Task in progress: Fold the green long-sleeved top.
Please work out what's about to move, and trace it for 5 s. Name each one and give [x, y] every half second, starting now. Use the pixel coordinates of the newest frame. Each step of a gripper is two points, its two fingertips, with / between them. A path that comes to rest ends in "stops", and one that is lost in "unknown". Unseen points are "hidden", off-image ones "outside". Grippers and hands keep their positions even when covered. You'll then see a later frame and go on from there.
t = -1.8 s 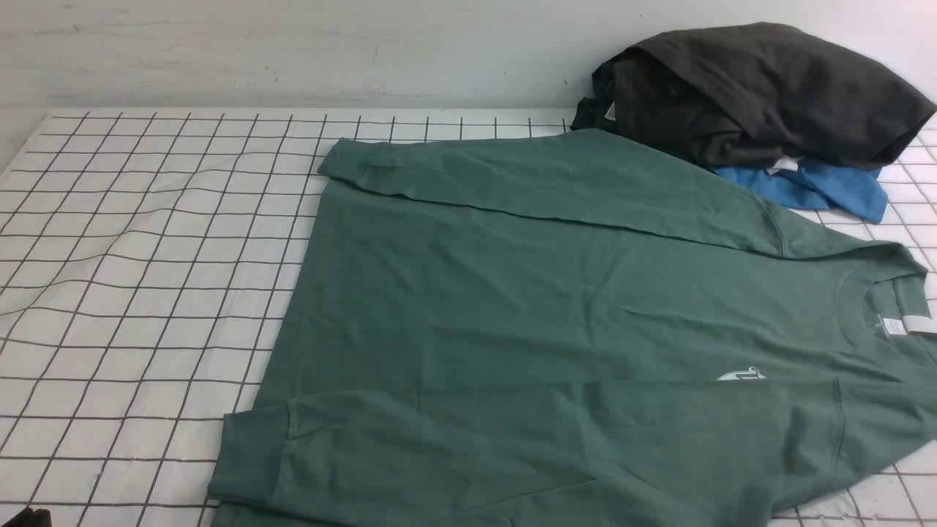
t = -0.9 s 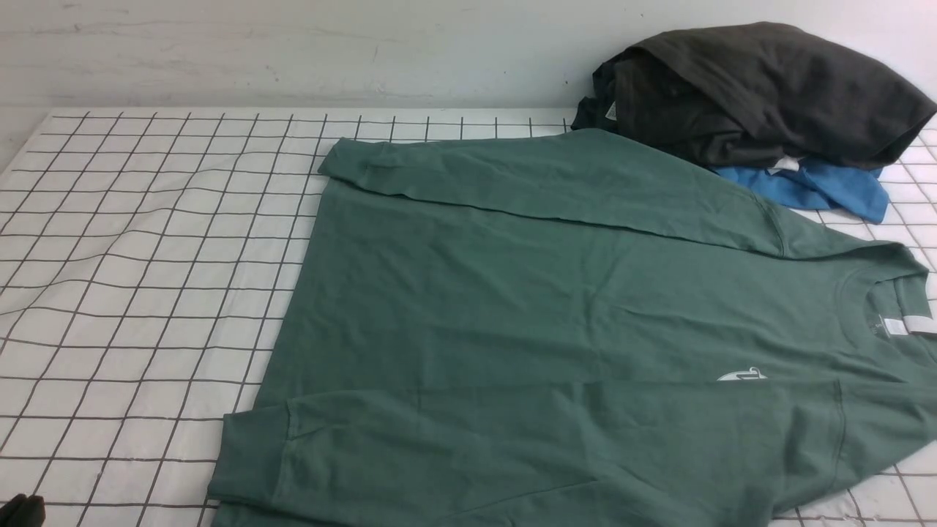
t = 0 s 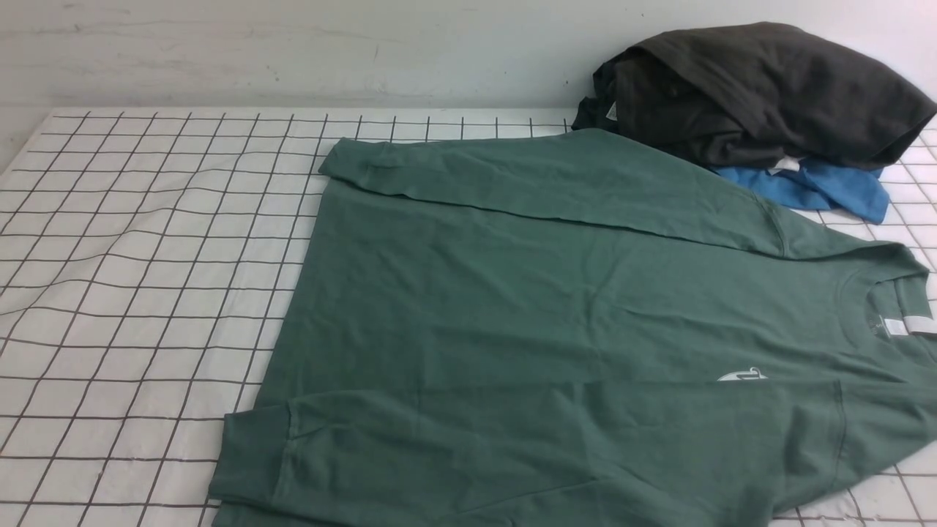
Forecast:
robot's left gripper: outside [116, 330]/[116, 330] [207, 426]/[245, 430] [224, 430]/[246, 432] [253, 368]/[254, 368] [308, 125]/[309, 125] [318, 159]/[349, 164] [313, 174]/[344, 174] [333, 158]/[334, 158] [300, 195]/[301, 195] [294, 213]/[295, 213]
robot's right gripper: outside outside [821, 402]/[821, 402] [816, 390]/[816, 390] [815, 386]/[815, 386] [815, 383]/[816, 383] [815, 374]/[816, 374] stops

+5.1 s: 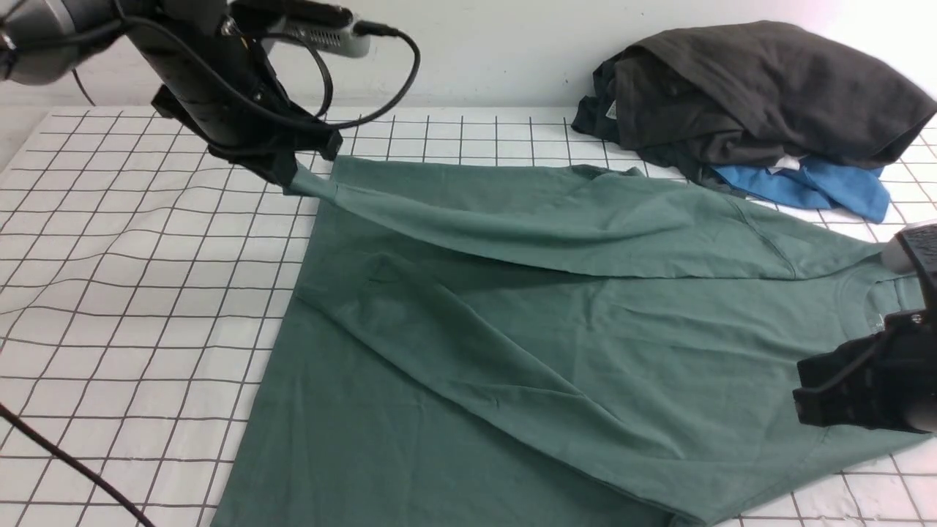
green long-sleeved top: [565, 354] [565, 354] [565, 354] [565, 354] [575, 343] [586, 332] [588, 313] [581, 261] [598, 243] stops
robot's left gripper: [287, 179]/[288, 179] [253, 274]/[280, 285] [236, 451]/[265, 496] [256, 516]/outside [253, 483]/[253, 483] [245, 425]/[245, 425] [247, 426]/[247, 426] [264, 203]/[264, 203] [327, 100]/[353, 110] [364, 144]/[390, 152] [408, 183]/[417, 186]
robot's right gripper: [811, 375]/[812, 375] [811, 374]/[812, 374] [789, 406]/[790, 406] [765, 400]/[766, 400] [779, 389]/[783, 383] [858, 470]/[848, 417] [860, 439]/[860, 423] [872, 257]/[874, 255] [807, 180]/[831, 173] [661, 207]/[664, 205] [615, 218]/[615, 218]

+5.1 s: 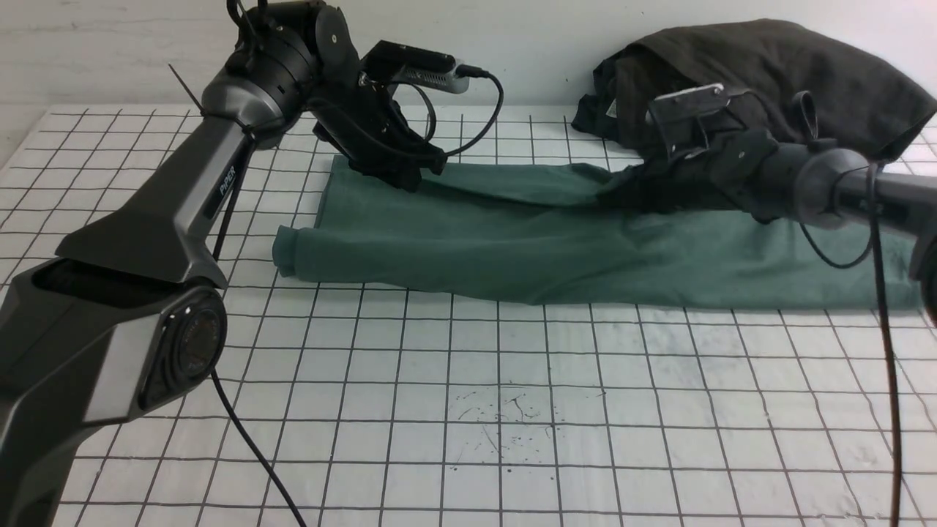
robot's left gripper: [410, 183]/[420, 186] [391, 181]/[401, 184] [398, 186]/[407, 188] [335, 168]/[351, 172] [349, 189]/[366, 193] [361, 145]/[363, 145] [323, 151]/[364, 157] [356, 201]/[356, 201] [442, 202]/[442, 202] [315, 249]/[315, 249] [230, 94]/[230, 94]
robot's right gripper: [623, 181]/[623, 181] [599, 159]/[605, 158] [591, 162]/[592, 162] [651, 163]/[657, 162] [677, 237]/[677, 237] [683, 239]/[683, 239] [702, 222]/[702, 222] [737, 300]/[737, 300] [749, 273]/[750, 273] [867, 303]/[867, 303] [935, 255]/outside

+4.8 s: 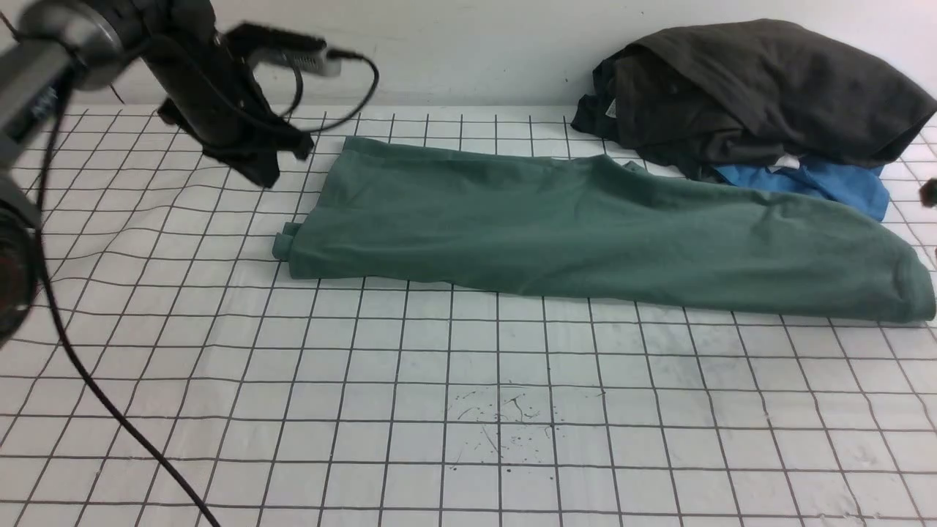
green long-sleeved top: [597, 234] [597, 234] [591, 227] [662, 227] [617, 232] [573, 236] [564, 237] stops
robot's left gripper: [274, 175]/[274, 175] [136, 86]/[136, 86] outside [43, 433]/[43, 433] [62, 433]/[62, 433] [62, 432]/[62, 432] outside outside stops
robot's right gripper: outside [880, 288]/[930, 307] [908, 257]/[910, 257] [867, 88]/[869, 88] [471, 153]/[483, 153] [472, 103]/[497, 99] [533, 79]/[533, 79] [769, 278]/[769, 278] [783, 422]/[783, 422] [799, 447]/[799, 447] outside

